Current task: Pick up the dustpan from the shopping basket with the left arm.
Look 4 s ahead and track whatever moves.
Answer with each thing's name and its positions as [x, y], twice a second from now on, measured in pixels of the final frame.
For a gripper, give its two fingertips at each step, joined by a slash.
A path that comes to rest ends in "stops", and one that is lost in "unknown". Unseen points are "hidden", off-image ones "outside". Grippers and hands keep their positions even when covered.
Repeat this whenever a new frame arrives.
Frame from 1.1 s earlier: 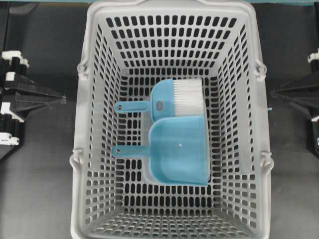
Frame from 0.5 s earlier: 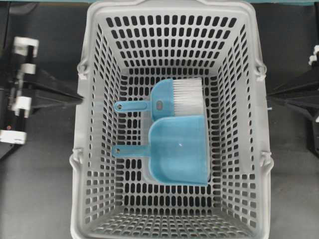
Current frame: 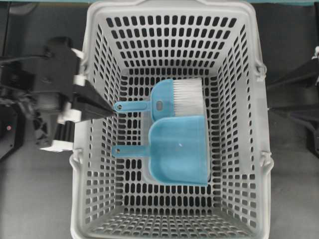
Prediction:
blue dustpan: [170, 151] [170, 151] [170, 151] [170, 151] [170, 150] [174, 133] [177, 120] stops
robot's left gripper: [114, 109]/[113, 117] [145, 108]/[140, 149] [139, 127]/[136, 163] [140, 132]/[138, 163] [140, 140]/[139, 154] [141, 118]/[141, 135] [140, 116]/[140, 132] stops
robot's right gripper: [275, 118]/[273, 85] [275, 121]/[273, 78] [277, 121]/[274, 78] [277, 122]/[275, 79] stops

